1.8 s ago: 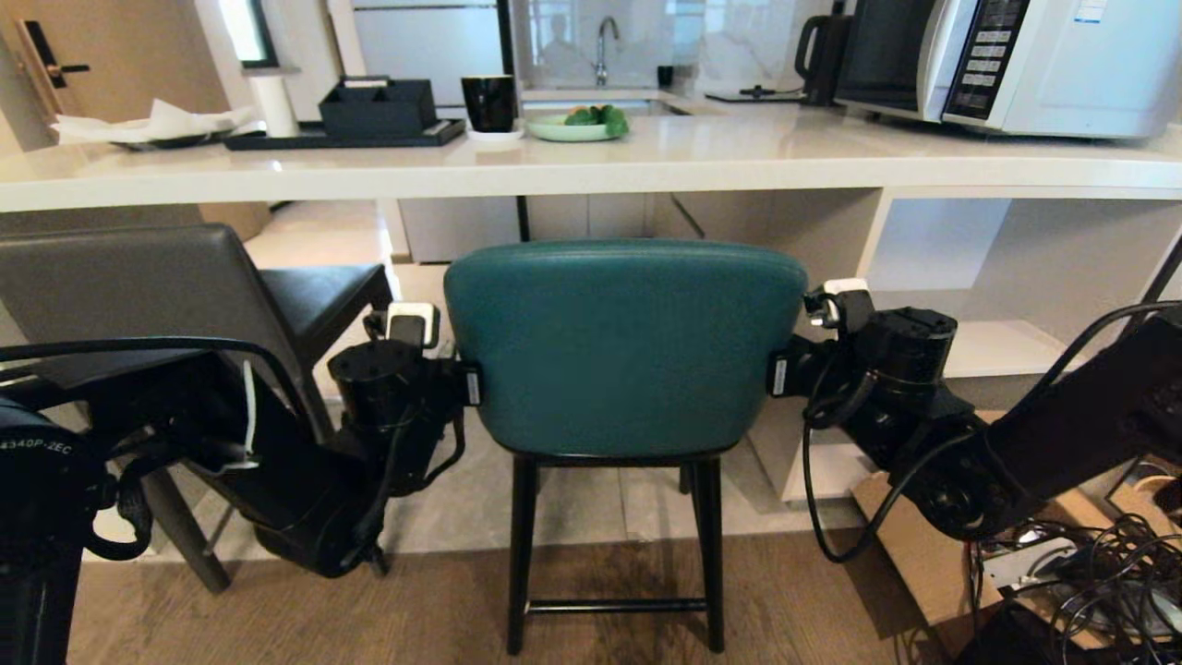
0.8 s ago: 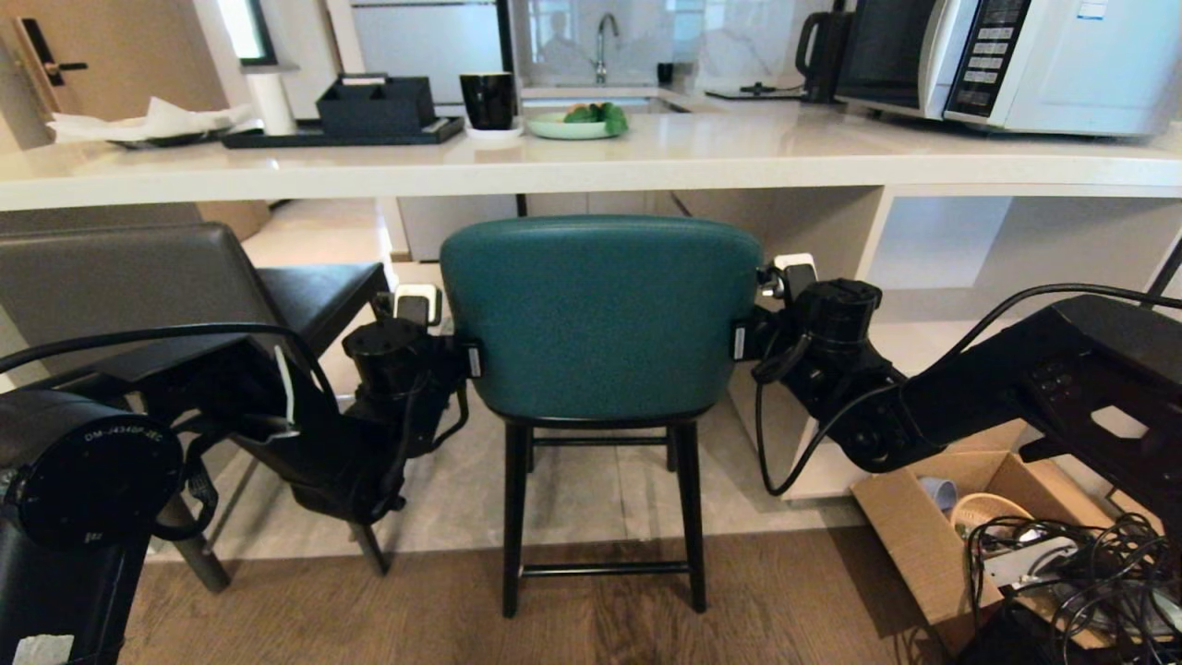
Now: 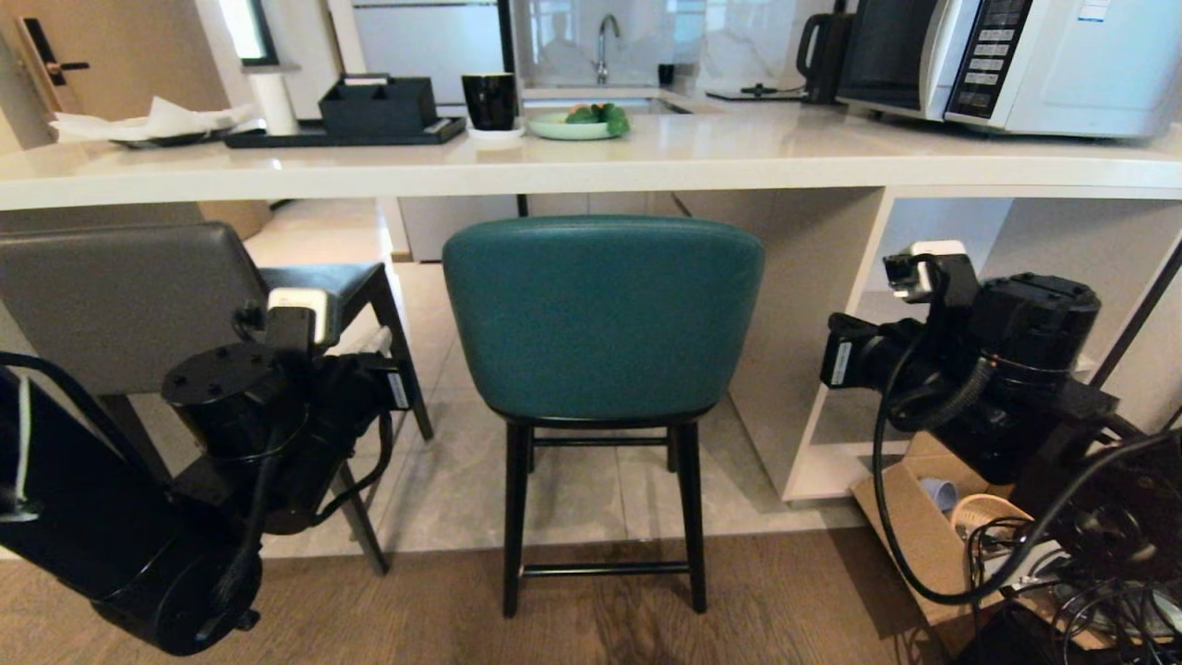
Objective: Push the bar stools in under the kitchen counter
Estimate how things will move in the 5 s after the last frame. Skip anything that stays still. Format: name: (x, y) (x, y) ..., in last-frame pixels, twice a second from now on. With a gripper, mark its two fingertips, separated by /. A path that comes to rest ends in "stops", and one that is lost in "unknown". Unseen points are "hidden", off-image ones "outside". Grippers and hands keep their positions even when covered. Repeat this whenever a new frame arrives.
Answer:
teal bar stool: (602, 366) (604, 383) (607, 407) (611, 431) (605, 426) (603, 416) (605, 404) (604, 396) stops
robot's left gripper: (387, 321)/(390, 322) (374, 331)/(377, 331) (374, 336)/(377, 336) (390, 408)/(393, 409) (409, 386)/(412, 386) (429, 338)/(431, 338) (444, 326)/(447, 326) (440, 321)/(443, 321) (426, 312)/(428, 312) (362, 291)/(366, 291) (129, 275)/(134, 275)
robot's right gripper: (836, 308)/(837, 308) (869, 331)/(871, 331) (866, 337)/(868, 337) (848, 363)/(850, 362) (797, 345)/(798, 345) (769, 339)/(770, 339) (767, 329)/(768, 329) (761, 317)/(763, 317) (777, 317)/(778, 317) (854, 289)/(856, 289) (1146, 238)/(1149, 238)

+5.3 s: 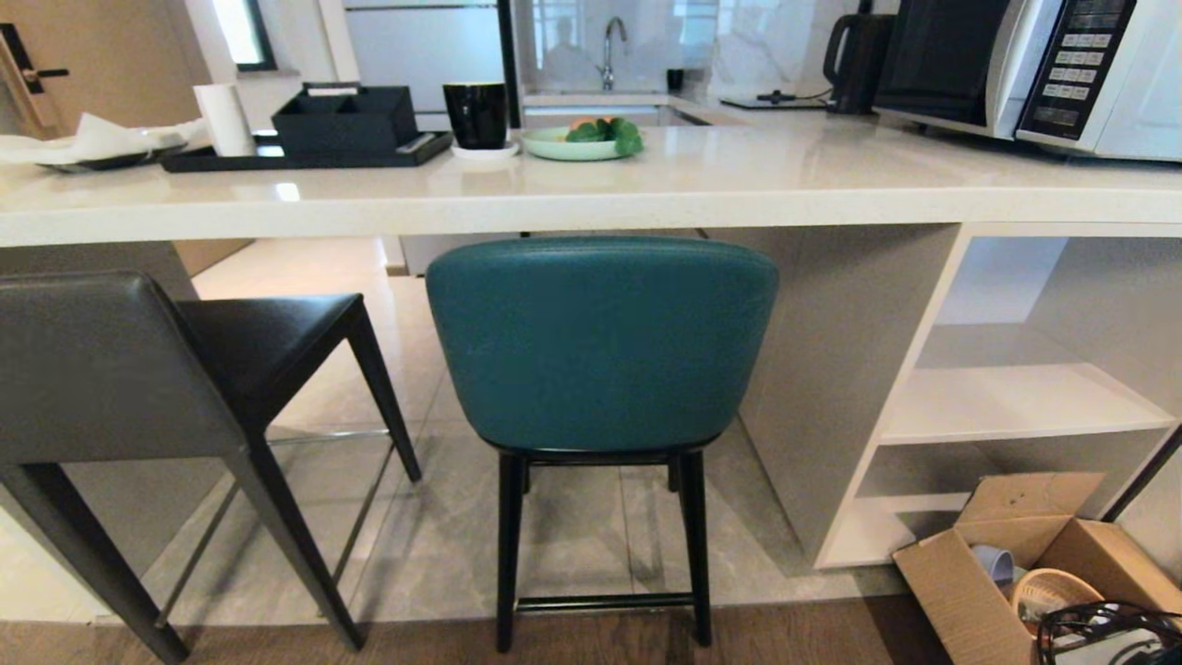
teal bar stool: (602, 390) (602, 390) (602, 390) (602, 389) (601, 385) (601, 382) (599, 372) (605, 358) (635, 360) (661, 375) (683, 390)

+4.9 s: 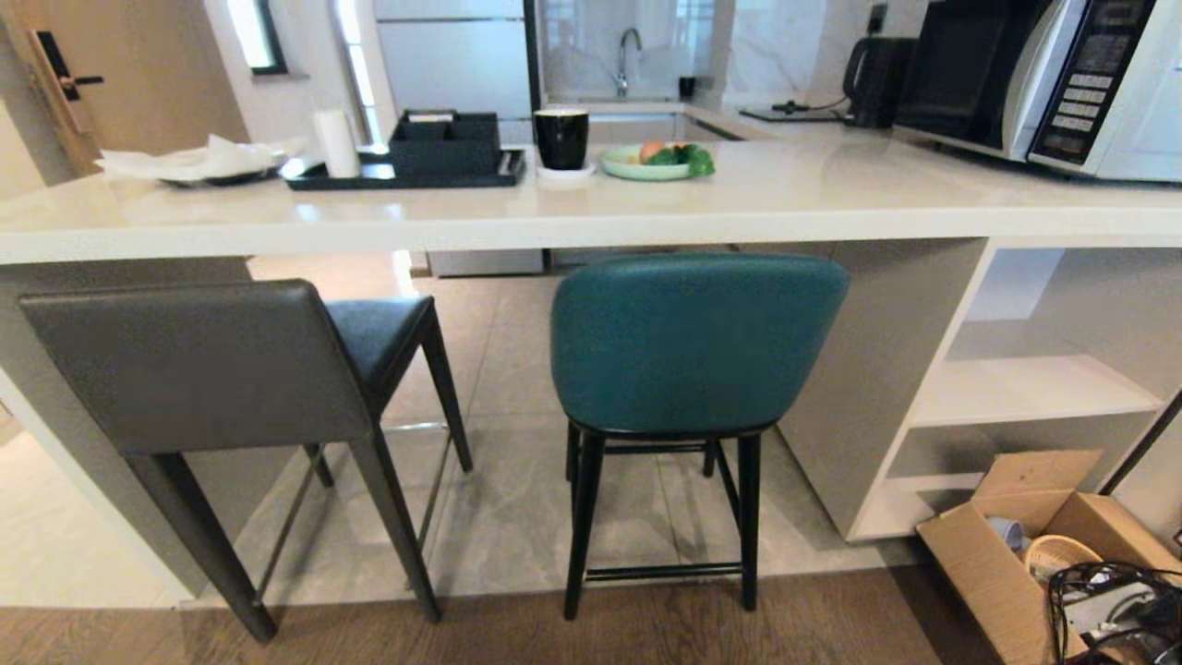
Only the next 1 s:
teal bar stool: (683, 388) (682, 401) (680, 414)

